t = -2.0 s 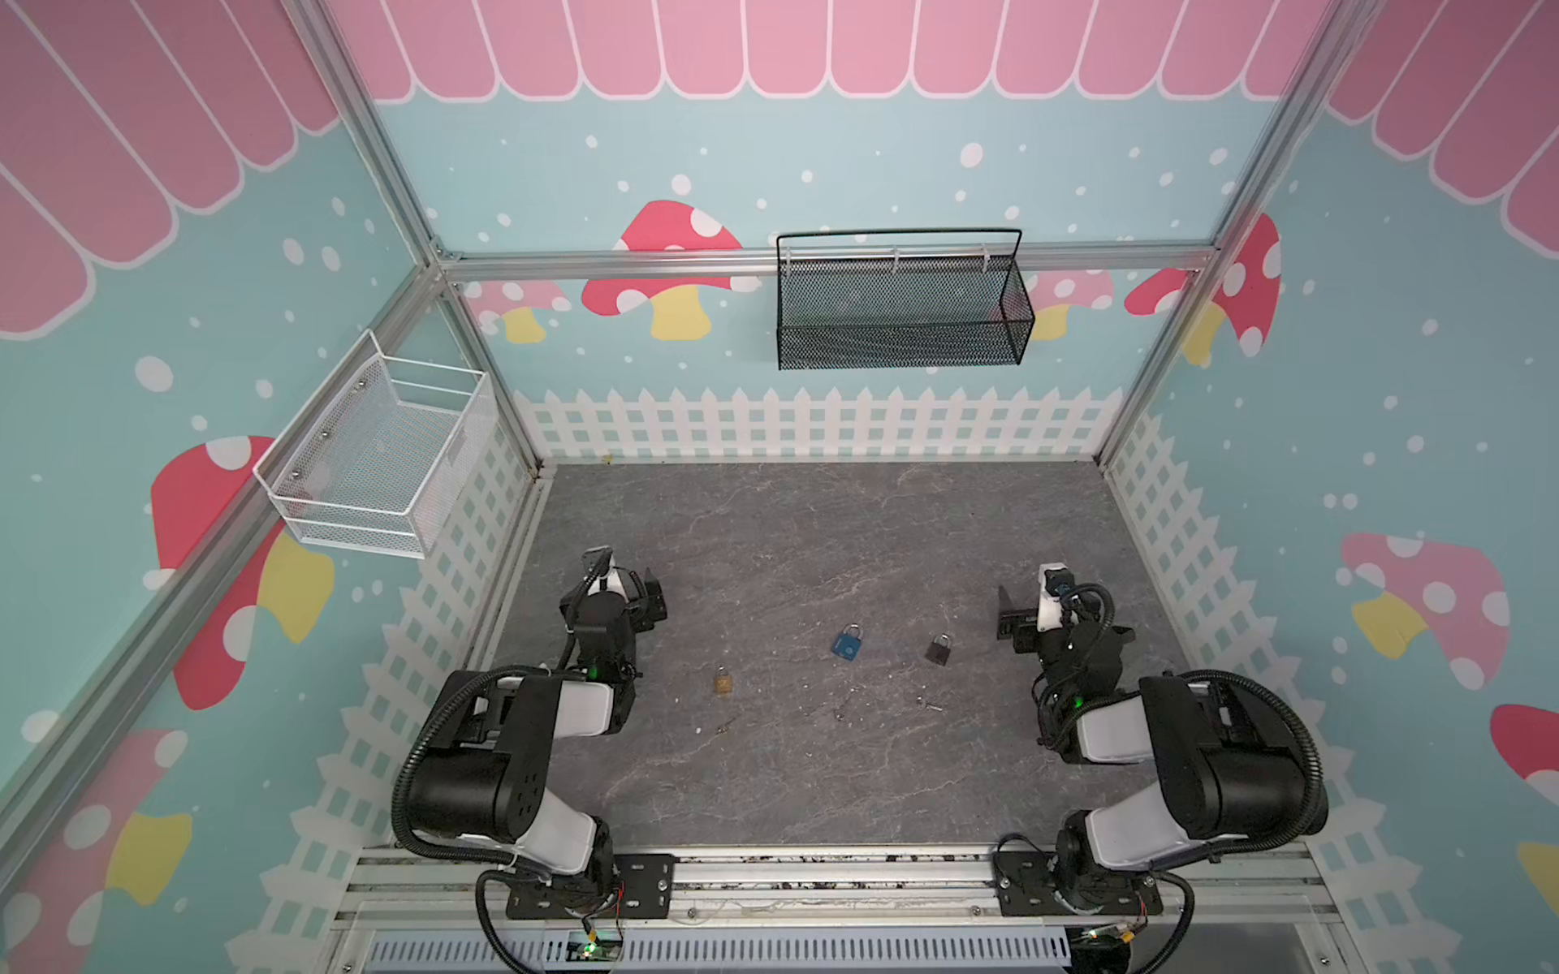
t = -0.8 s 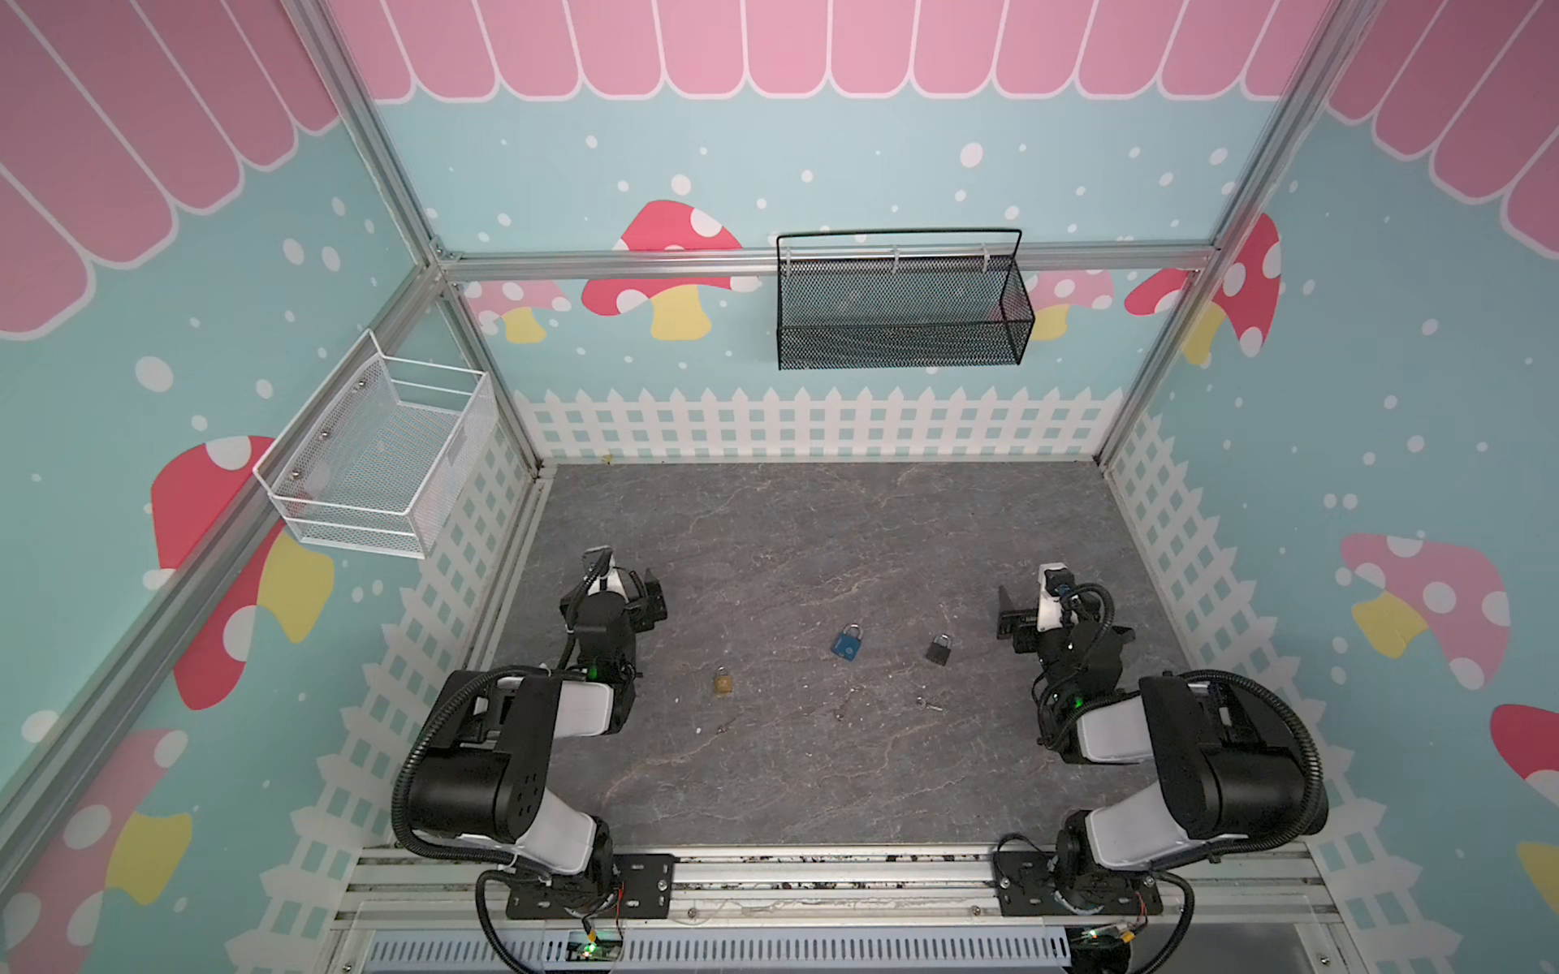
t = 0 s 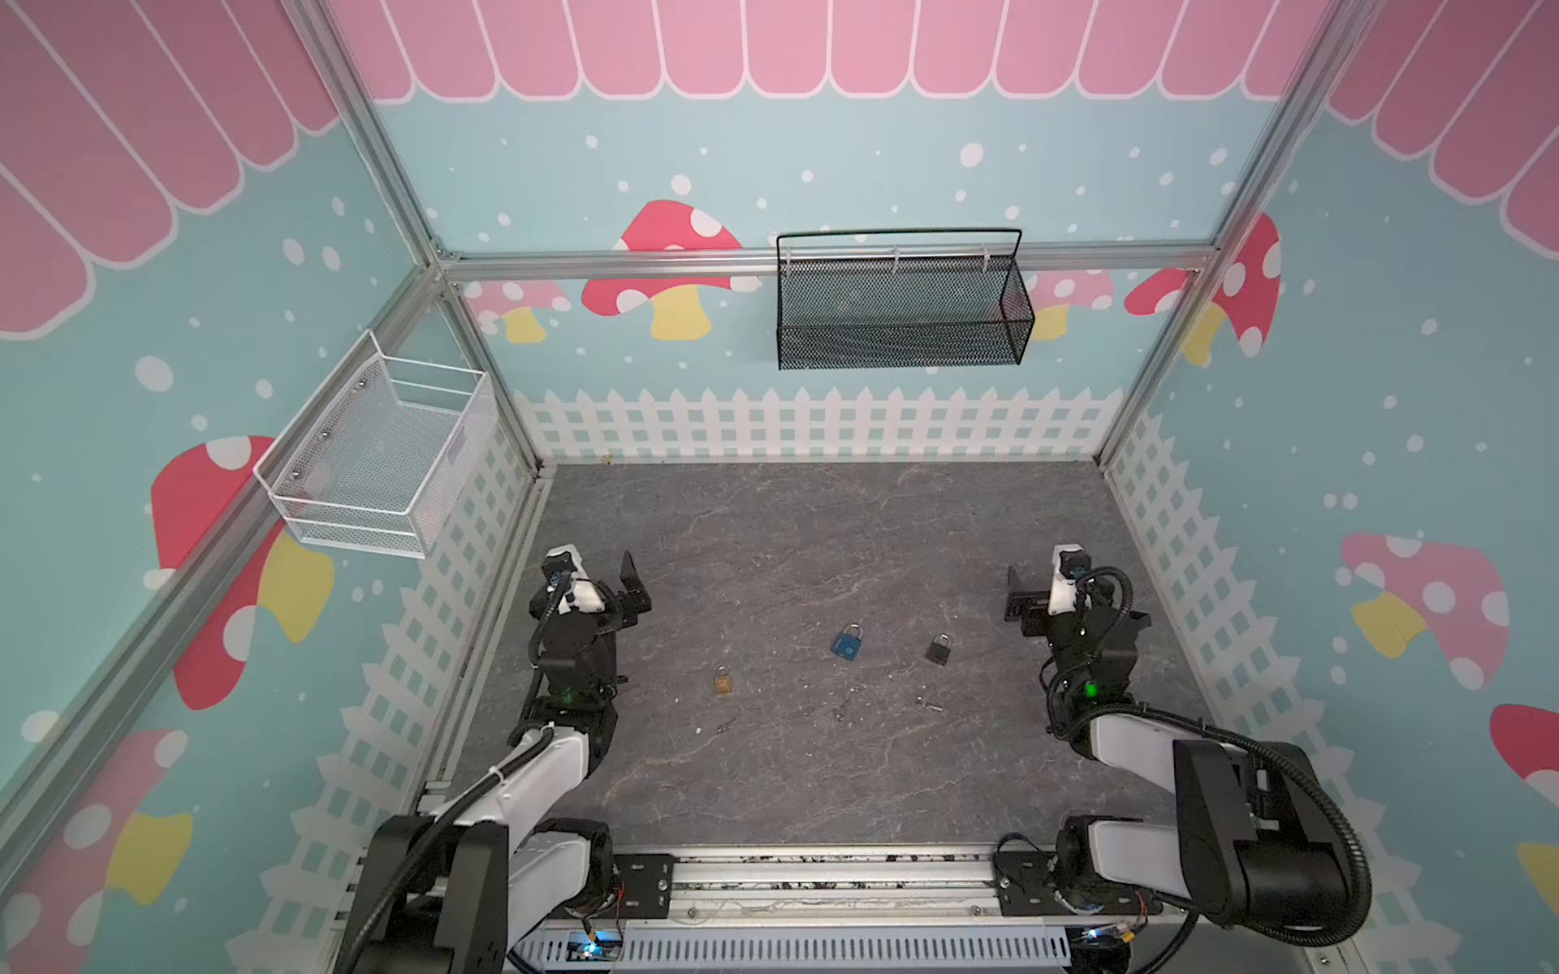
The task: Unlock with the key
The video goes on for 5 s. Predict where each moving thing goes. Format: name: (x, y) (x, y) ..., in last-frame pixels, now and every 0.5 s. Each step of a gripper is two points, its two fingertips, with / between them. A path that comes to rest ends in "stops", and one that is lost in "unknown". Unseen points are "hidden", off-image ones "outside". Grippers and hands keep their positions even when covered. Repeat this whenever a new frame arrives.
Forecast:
robot's left gripper: (563, 571)/(626, 555) (563, 587)/(611, 554) (612, 612)/(656, 579) (697, 647)/(746, 628) (734, 672)/(785, 656) (751, 677)/(802, 660) (752, 679)/(803, 662) (755, 679)/(806, 661) (758, 675)/(807, 655) (769, 650)/(811, 630) (786, 642)/(821, 624)
robot's right gripper: (1012, 569)/(1074, 566) (1014, 563)/(1065, 584) (984, 579)/(1029, 600) (920, 638)/(969, 642) (893, 703)/(941, 693) (898, 705)/(928, 696) (906, 703)/(921, 698) (912, 699)/(918, 697) (910, 690)/(911, 690) (874, 667)/(875, 666) (828, 670)/(828, 670)

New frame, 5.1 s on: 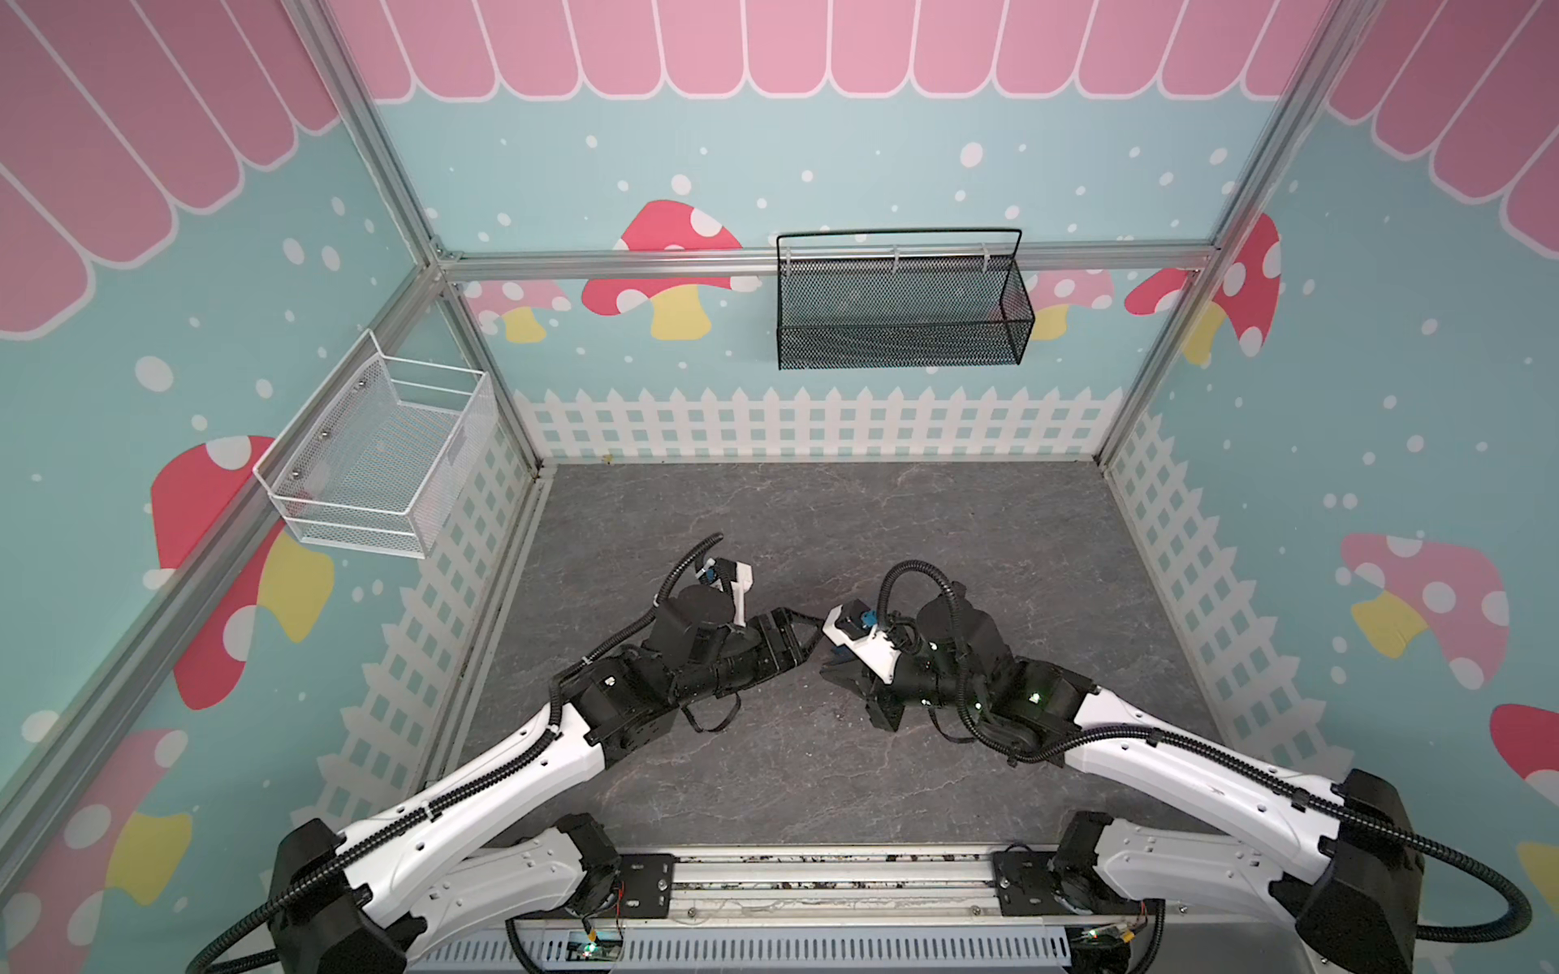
small silver key: hidden (799, 682) (805, 638) (812, 596) (817, 593) (826, 590) (828, 592) (829, 598) (831, 604) (834, 620) (835, 638)
robot's left gripper: (788, 645)/(823, 628) (787, 642)/(819, 625) (732, 606)/(764, 610) (795, 603)/(824, 626) (816, 593)/(826, 601) (827, 598)/(835, 605) (831, 594)/(836, 599) (835, 592)/(835, 592) (831, 612)/(831, 612) (835, 637)/(836, 638) (844, 654)/(844, 654)
robot's right gripper: (823, 673)/(823, 673) (803, 680)/(803, 679) (812, 613)/(812, 613) (810, 596)/(811, 596) (816, 591)/(816, 590) (818, 583)/(819, 582) (821, 579)/(821, 579) (826, 577)/(827, 576) (842, 574)/(860, 566) (837, 641)/(847, 612) (833, 649)/(836, 627)

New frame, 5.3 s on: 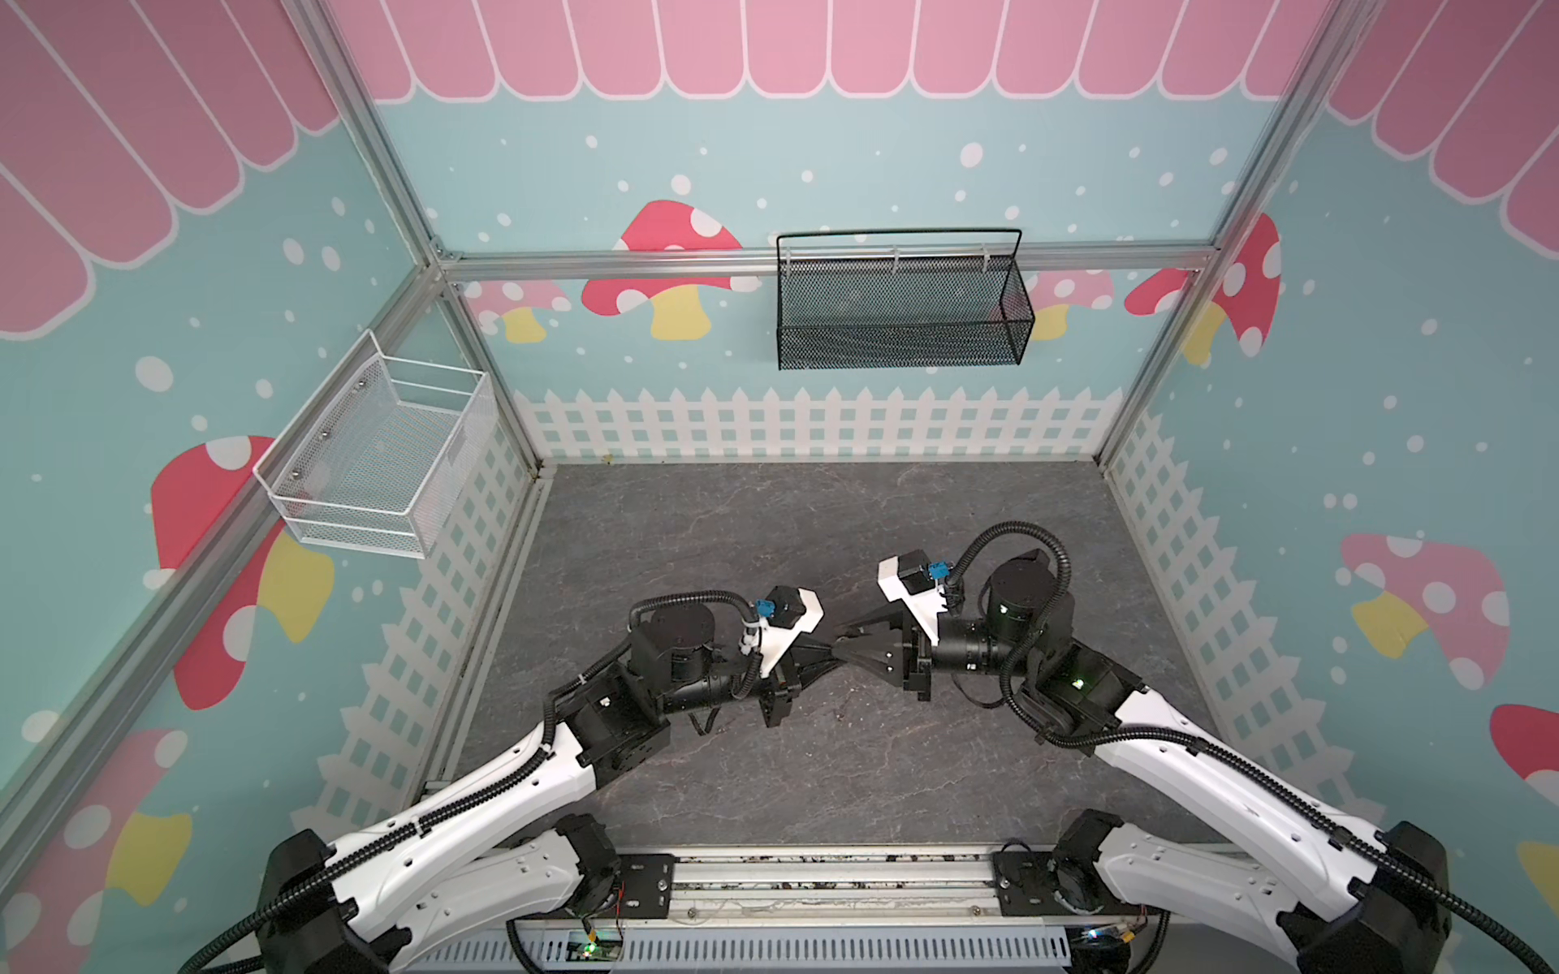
small silver key: (835, 650) (843, 634) (850, 618) (853, 584) (855, 575) (857, 571) (861, 568) (866, 575) (836, 575) (840, 610) (851, 627)
robot's left gripper: (847, 657)/(847, 657) (848, 657)/(848, 658) (832, 636)/(845, 662) (797, 593)/(814, 600) (835, 583)/(846, 587) (851, 575)/(855, 577) (859, 572)/(860, 572) (861, 577)/(861, 577) (816, 562)/(817, 562) (829, 609)/(829, 609) (845, 627)/(845, 627)
robot's right gripper: (833, 647)/(835, 633) (833, 641)/(834, 639) (842, 616)/(842, 615) (857, 584)/(858, 583) (856, 569)/(856, 568) (860, 567)/(861, 567) (866, 564)/(866, 564) (875, 568)/(880, 561) (886, 572)/(904, 545) (861, 632)/(869, 602) (849, 649)/(853, 628)

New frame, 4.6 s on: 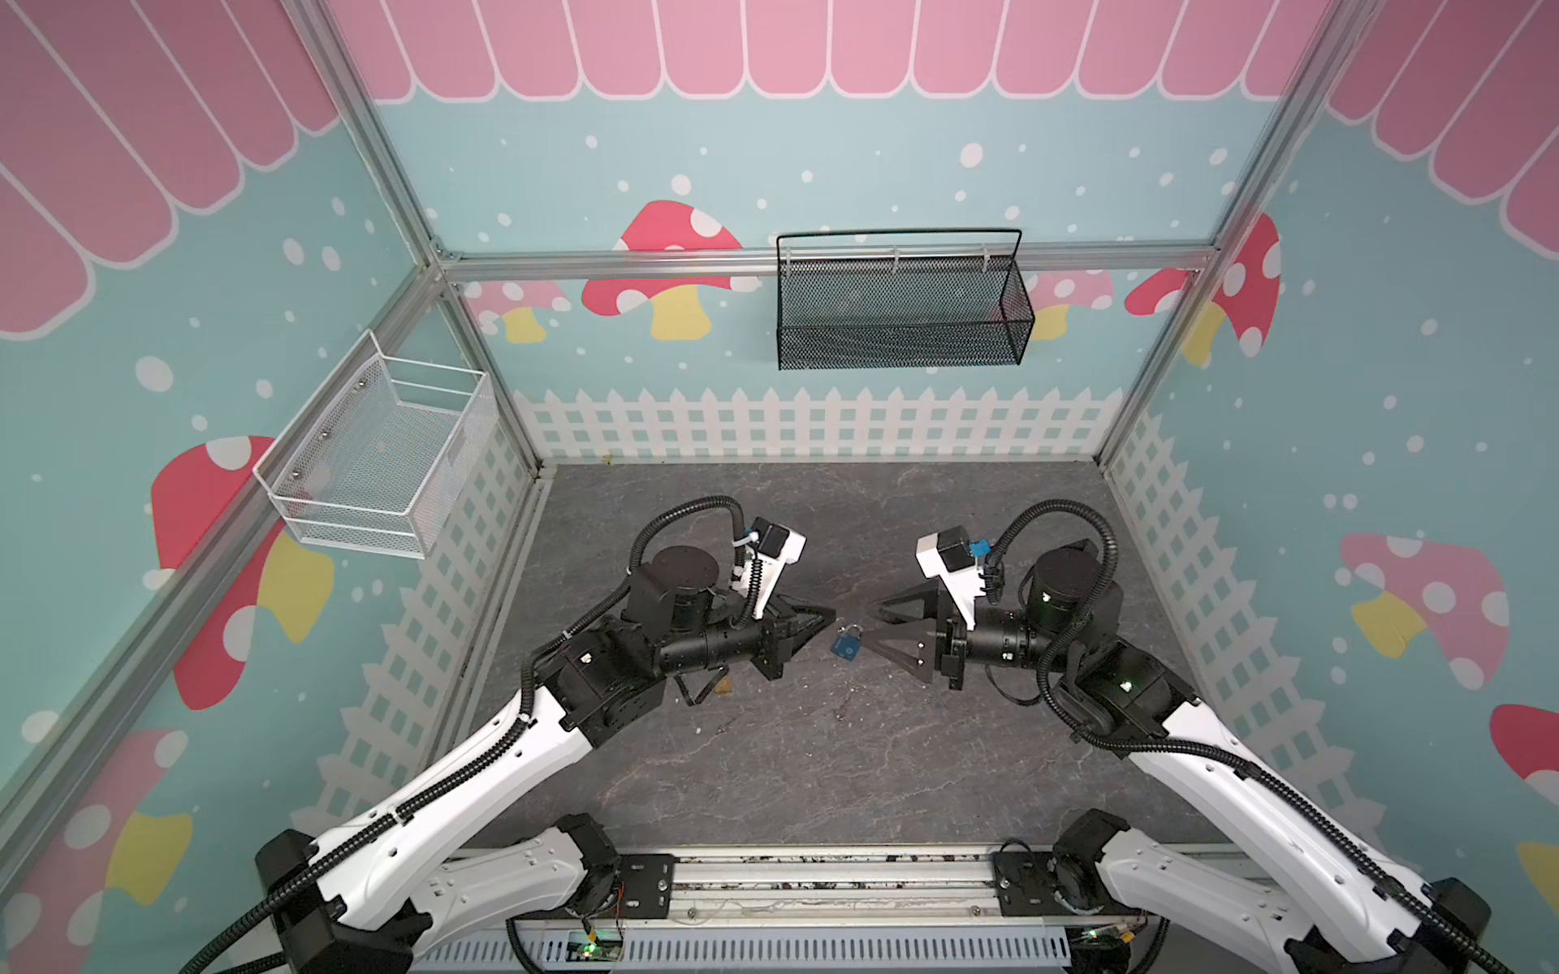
small silver key: (843, 618) (853, 628) (857, 631) (862, 630) (871, 625) (923, 619) (974, 630) (994, 633) stops
robot's left gripper: (833, 615)/(833, 615) (847, 627)/(847, 627) (851, 629)/(851, 630) (853, 630)/(853, 631) (835, 602)/(849, 614) (839, 597)/(864, 600) (913, 624)/(947, 631) (930, 639)/(963, 650) (929, 642)/(959, 655) stops
robot's right gripper: (861, 636)/(867, 611) (848, 651)/(851, 631) (848, 651)/(849, 639) (849, 647)/(849, 646) (863, 643)/(863, 642) (922, 630)/(922, 629) (984, 634)/(984, 634) (997, 635)/(998, 636) stops

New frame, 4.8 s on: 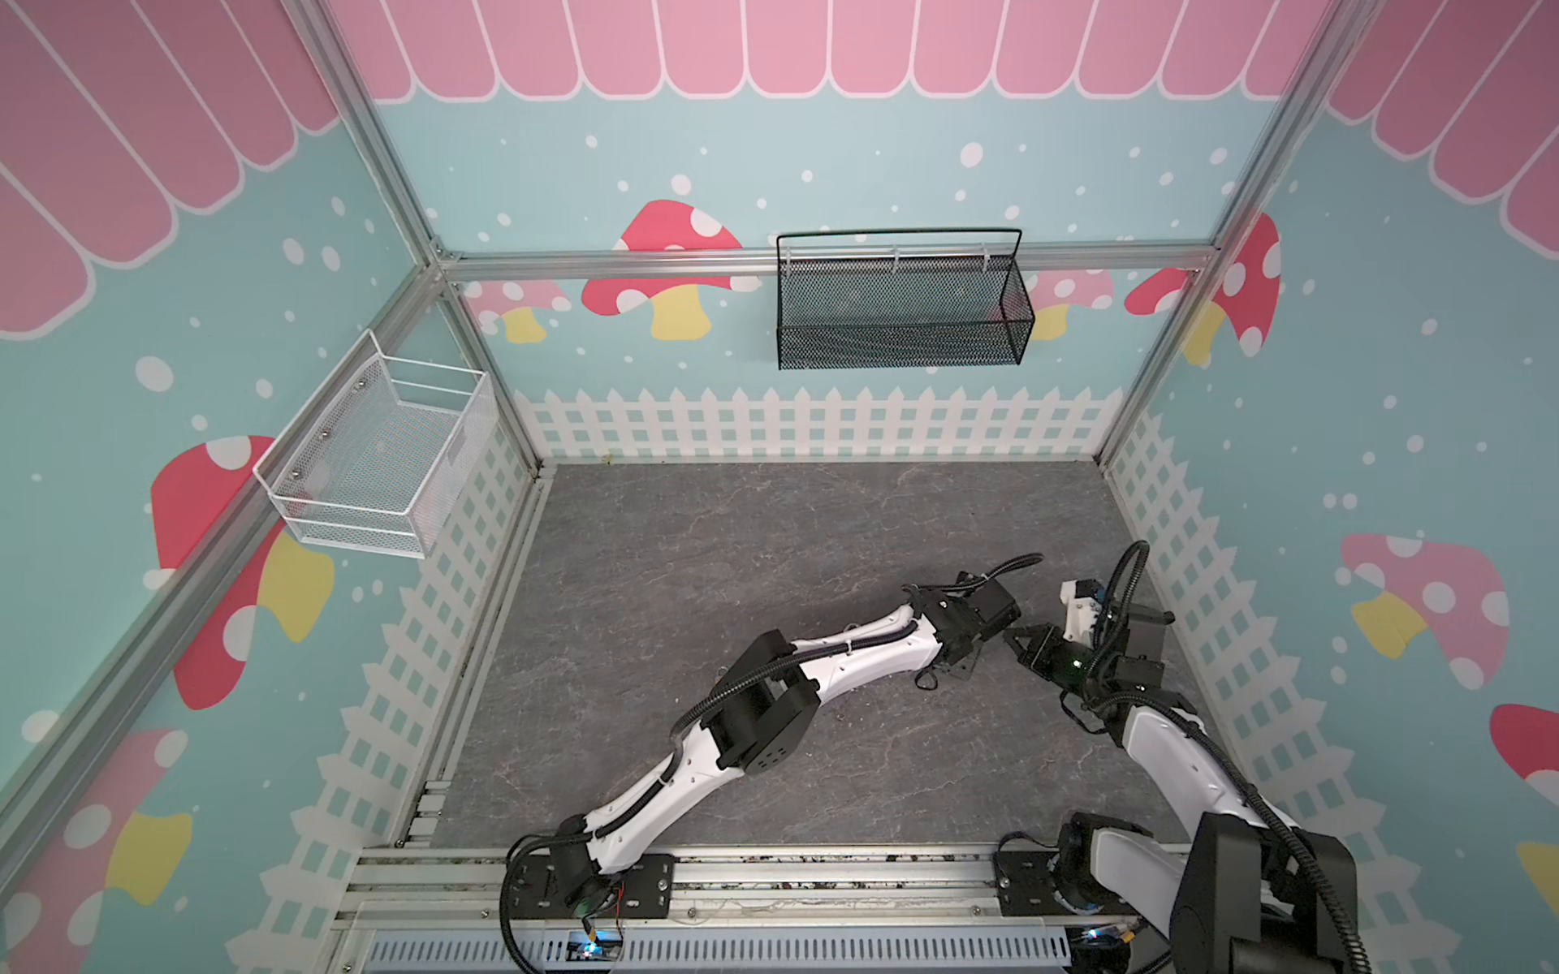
small silver key: (1006, 631) (1002, 627) (1000, 625) (999, 623) (995, 627) (960, 646) (911, 679) (882, 684) (870, 667) stops
robot's left gripper: (927, 644)/(951, 654) (924, 645)/(946, 654) (927, 647)/(942, 653) (928, 647)/(943, 653) (922, 641)/(937, 646) (889, 644)/(905, 646) (867, 643)/(884, 642) (856, 632)/(872, 629) stops
robot's right gripper: (1006, 634)/(1007, 634) (1006, 632)/(1006, 633) (1004, 631)/(1005, 631) (1003, 631)/(1004, 631) (1002, 635)/(1003, 635) (961, 649)/(962, 650) (913, 694)/(914, 694) (876, 691)/(876, 691) (865, 674)/(866, 674) stops

